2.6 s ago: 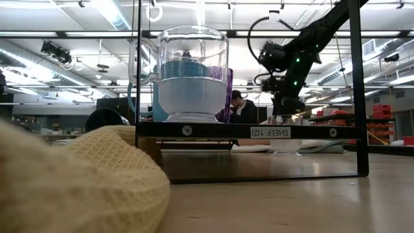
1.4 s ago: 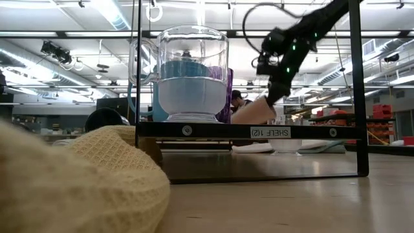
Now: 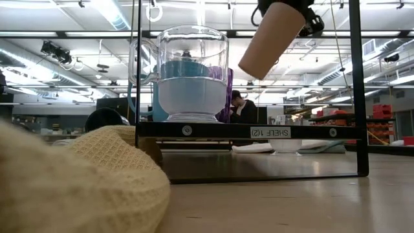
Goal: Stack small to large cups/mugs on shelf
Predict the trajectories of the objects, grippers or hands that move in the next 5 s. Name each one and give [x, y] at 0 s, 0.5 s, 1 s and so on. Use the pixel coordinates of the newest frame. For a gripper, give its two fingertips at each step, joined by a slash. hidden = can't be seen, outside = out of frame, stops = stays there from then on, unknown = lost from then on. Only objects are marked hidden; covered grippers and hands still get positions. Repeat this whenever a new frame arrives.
tan plastic cup: [272, 40] [241, 47] [233, 47] [239, 57] [246, 71] [249, 80] [245, 84] [233, 90] [231, 92] [227, 93] [225, 90]
robot's right gripper: [293, 37]/[293, 37] [263, 42]/[263, 42] [257, 33]/[257, 33] [253, 48]/[253, 48] [273, 58]/[273, 58] [272, 62]/[272, 62] [265, 66]/[265, 66] [252, 75]/[252, 75] [249, 77]/[249, 77] [242, 78]/[244, 78] [242, 75]/[244, 76]

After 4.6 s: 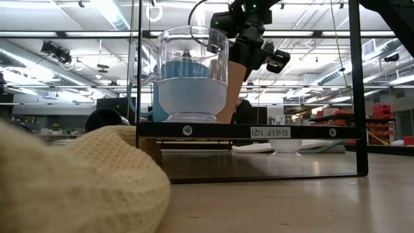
robot's left gripper: outside outside outside outside outside outside outside outside [156, 9]/[162, 4] outside [144, 35]/[148, 31]
robot's right gripper: [242, 77]/[244, 78] [241, 73]/[244, 74] [237, 72]/[245, 75] [234, 74]/[242, 77] [230, 63]/[238, 68] [246, 35]/[252, 41] outside outside outside outside outside

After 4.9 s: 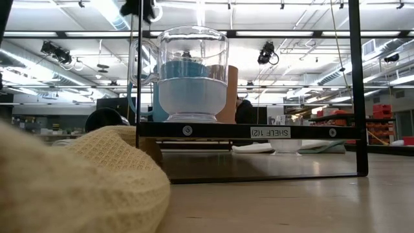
robot's left gripper: [152, 25]/[155, 19] [115, 81]/[118, 77] [116, 98]/[114, 98] [107, 101]/[102, 101] [106, 93]/[104, 96] [103, 92]/[102, 95] [101, 96]/[99, 100] [102, 102]/[100, 110] [111, 108]/[106, 115] [113, 110]/[109, 121] [111, 113]/[111, 116]

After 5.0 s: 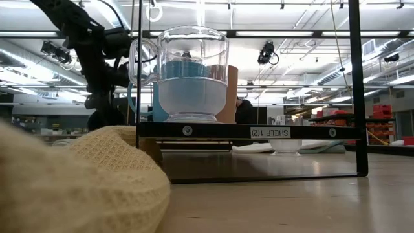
black enamel mug: [107, 126] [119, 113] [130, 101] [160, 62] [190, 23] [208, 0] hidden hidden hidden hidden hidden
robot's left gripper: [111, 113]/[111, 116] [111, 111]/[111, 112] [123, 78]/[124, 78] [138, 2]/[139, 1] outside outside outside outside outside outside outside

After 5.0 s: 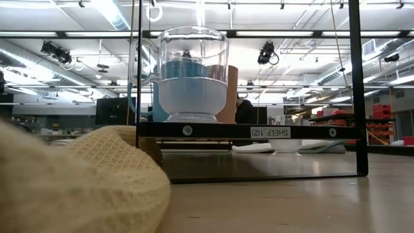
black enamel mug: hidden hidden hidden hidden hidden [268, 1] [265, 15] [261, 26] [257, 38] [253, 41] [261, 47]
robot's right gripper: outside outside outside outside outside outside outside/[292, 2] outside/[291, 1] [288, 24]/[285, 29] [284, 29]/[281, 34] [293, 38]/[290, 42]

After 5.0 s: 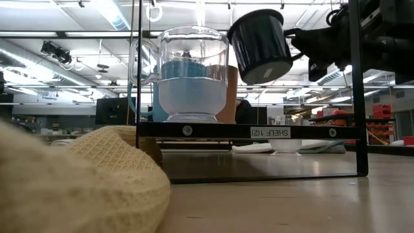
tan plastic cup: [221, 95] [220, 96] [230, 102] [233, 107] stops
black enamel mug: [261, 47] [257, 69] [260, 67] [263, 64] [264, 71] [263, 82] [264, 88] stops
robot's right gripper: [293, 38]/[290, 42] [287, 58]/[285, 62] [291, 54]/[288, 58] [294, 45]/[291, 49] [297, 54]/[294, 58] [301, 67]/[297, 71] [298, 73]/[292, 78] [293, 88]/[288, 93] [308, 35]/[298, 46] [268, 31]/[263, 37] [264, 69]/[258, 73]

